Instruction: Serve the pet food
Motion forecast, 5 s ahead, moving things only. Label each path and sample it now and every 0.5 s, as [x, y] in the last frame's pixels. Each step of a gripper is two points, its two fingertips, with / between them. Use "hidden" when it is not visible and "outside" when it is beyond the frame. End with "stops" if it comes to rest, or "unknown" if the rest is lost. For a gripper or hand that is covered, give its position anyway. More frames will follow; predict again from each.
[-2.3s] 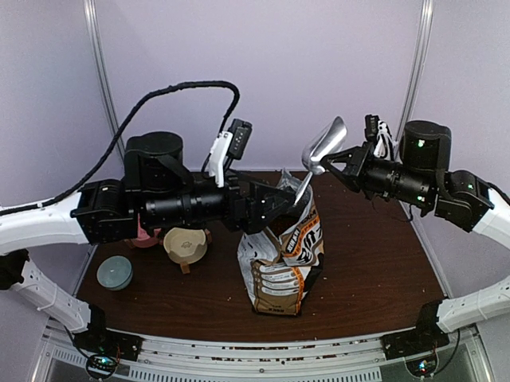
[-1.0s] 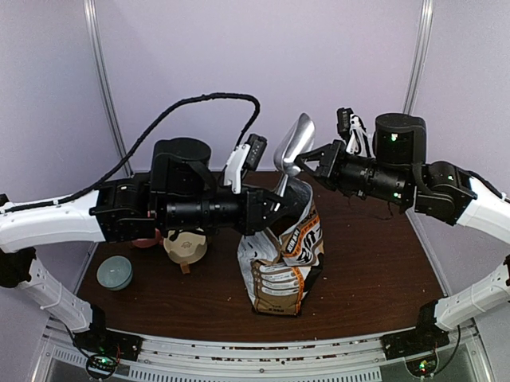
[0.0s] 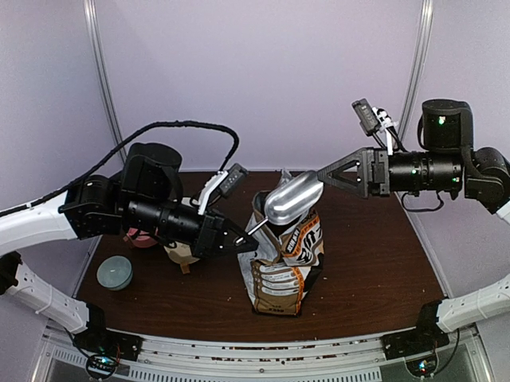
metal scoop: [290, 200] [298, 218] [299, 220] [302, 213] [313, 189] [311, 186] [304, 190] [300, 194] [300, 194] [302, 194] [282, 180]
robot's left gripper: [254, 245]/[256, 246] [255, 261]/[256, 263] [255, 263]/[256, 265] [254, 250]/[262, 262] [265, 198]/[277, 204] [268, 198]/[275, 201] [264, 196]/[270, 197] [269, 201]/[275, 202] [269, 198]/[273, 199] [270, 195]/[272, 195] [268, 196]/[270, 196]
robot's right gripper: [319, 175]/[330, 174] [325, 195]/[333, 191] [322, 203]/[325, 201] [320, 208]/[321, 208] [343, 188]/[344, 188] [327, 190]/[327, 190] [329, 191]/[329, 191] [326, 193]/[326, 194] [325, 194]/[325, 194] [327, 193]/[327, 193] [320, 198]/[323, 199]

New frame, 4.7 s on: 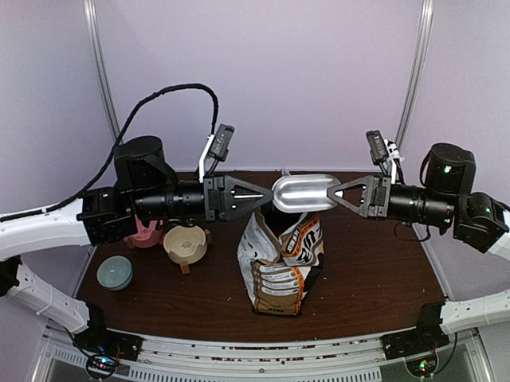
metal scoop: [303, 193] [272, 173] [244, 167] [225, 179] [232, 181] [228, 197] [203, 230] [210, 258] [240, 269] [265, 263] [284, 252]
pet food bag: [281, 248] [281, 248] [281, 248] [287, 247] [318, 244] [331, 255] [299, 277] [300, 276] [301, 276] [307, 275] [318, 272]
robot's left gripper: [271, 196]/[272, 196] [256, 187]/[258, 187] [208, 169]/[209, 168] [196, 184]/[198, 185] [205, 183]/[207, 183] [202, 201]/[203, 201] [170, 232]/[172, 233] [187, 256]/[188, 257] [219, 265]/[222, 265] [260, 263]/[263, 263] [274, 256]/[276, 256]
robot's right gripper: [327, 193]/[327, 194] [314, 195]/[323, 197] [298, 191]/[321, 192] [314, 202]/[315, 202] [358, 183]/[358, 183] [304, 213]/[305, 213] [246, 246]/[247, 246] [250, 242]/[251, 242] [251, 240]/[252, 240] [259, 236]/[260, 236] [286, 231]/[286, 231]

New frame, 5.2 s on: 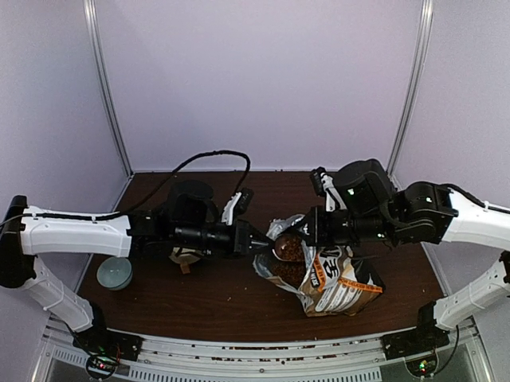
metal scoop: [290, 247] [286, 239] [276, 234] [265, 230] [240, 218] [214, 206] [185, 209] [170, 227] [169, 235] [166, 233] [160, 230]
robot's left gripper: [270, 245]/[273, 244] [259, 236]/[261, 235] [252, 239]/[253, 238] [236, 232]/[236, 231] [235, 229]/[235, 227] [202, 210]/[203, 208] [156, 214]/[156, 211] [151, 234]/[152, 232] [151, 238]/[152, 235] [150, 233]/[152, 232] [144, 225]/[146, 224]
robot's right gripper: [295, 230]/[295, 230] [309, 222]/[310, 222] [310, 221]/[311, 221] [313, 219]/[313, 219] stops

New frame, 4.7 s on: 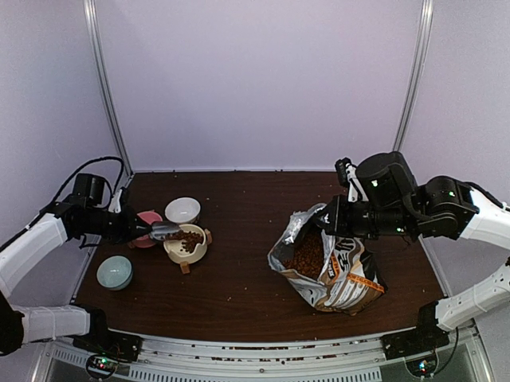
metal scoop: [163, 231] [157, 228] [199, 212] [233, 251] [259, 272] hidden hidden [301, 280] [298, 270] [290, 264] [287, 260]
pet food bag: [328, 265] [328, 265] [324, 267] [320, 275] [314, 281] [313, 283] [322, 280] [329, 282] [330, 279] [332, 276] [334, 275]
robot's left gripper: [149, 230]/[151, 229] [142, 226]/[144, 225] [176, 207]/[178, 207] [208, 241]/[209, 242] [238, 270]/[241, 271] [262, 264]/[266, 266] [285, 268]/[289, 269] [291, 279]/[294, 279] [278, 270]/[280, 269] [261, 266]/[262, 264] [265, 265]/[266, 264]
robot's right gripper: [316, 218]/[317, 218] [316, 218]/[316, 218] [308, 221]/[308, 221] [291, 234]/[291, 234] [270, 250]/[270, 250] [273, 248]/[273, 248] [287, 243]/[287, 243] [295, 246]/[295, 246] [303, 241]/[304, 241] [313, 235]/[313, 235] [315, 233]/[315, 234]

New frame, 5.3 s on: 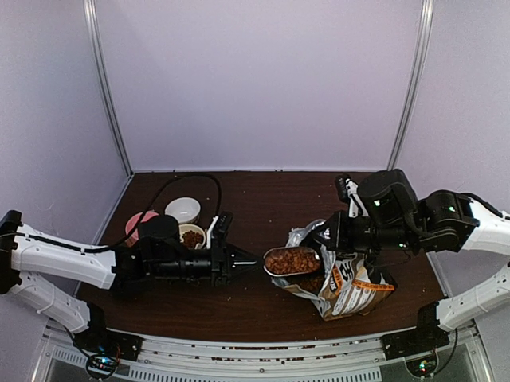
metal scoop: [289, 262] [289, 262] [265, 243] [235, 220] [192, 215] [167, 223] [164, 233] [161, 231] [159, 230] [156, 229] [155, 226]
robot's left gripper: [262, 263]/[263, 262] [268, 263]/[269, 262] [252, 256]/[253, 253] [217, 229]/[217, 227] [172, 222]/[172, 219] [149, 231]/[149, 228] [147, 239]/[148, 236] [143, 235]/[144, 233] [142, 232]/[144, 230] [138, 229]/[140, 228] [138, 222]/[140, 220]
robot's right gripper: [315, 233]/[315, 233] [319, 231]/[319, 232] stops

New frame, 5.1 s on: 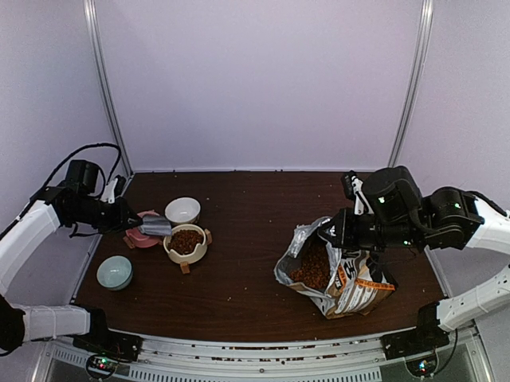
metal scoop: [155, 225] [176, 219] [224, 229] [263, 260] [270, 275] hidden [306, 275] [295, 265] [290, 263] stops
pet food bag: [335, 271] [334, 272] [332, 276] [328, 281] [327, 283] [331, 281] [336, 280] [337, 278] stops
robot's left gripper: [139, 223]/[142, 222] [148, 213]/[150, 212] [205, 230]/[207, 230] [238, 256]/[240, 256] [267, 278]/[271, 279] [296, 277]/[299, 278] [295, 273]/[298, 273] [267, 265]/[269, 264] [261, 262]/[262, 261] [265, 263]/[266, 261] [250, 259]/[251, 257]
robot's right gripper: [321, 231]/[322, 231] [319, 231]/[319, 231] [309, 234]/[310, 234] [296, 242]/[296, 242] [285, 247]/[285, 247] [295, 245]/[295, 245] [313, 241]/[314, 241] [315, 241]/[315, 241] [316, 239]/[317, 239] [318, 238]/[319, 238] [324, 235]/[324, 236]

